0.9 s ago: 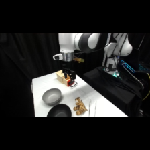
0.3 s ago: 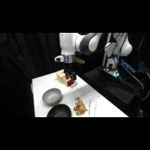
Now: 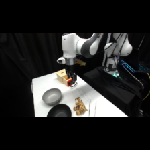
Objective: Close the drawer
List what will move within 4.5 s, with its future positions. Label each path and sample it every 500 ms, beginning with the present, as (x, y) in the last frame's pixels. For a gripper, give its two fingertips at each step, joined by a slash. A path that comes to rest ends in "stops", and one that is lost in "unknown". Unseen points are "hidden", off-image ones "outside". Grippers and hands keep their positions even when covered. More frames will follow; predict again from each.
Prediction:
wooden drawer with red front: (67, 80) (67, 80) (67, 80) (67, 80) (67, 80) (67, 80) (67, 80) (64, 77) (64, 77) (63, 76)
gripper: (69, 78)/(73, 83) (72, 80)/(76, 85) (74, 82)/(77, 87) (74, 82)/(77, 87) (74, 83)/(77, 89) (73, 85)/(76, 90) (72, 84)/(75, 89) (70, 81)/(72, 86) (67, 79)/(68, 84) (66, 78)/(68, 83)

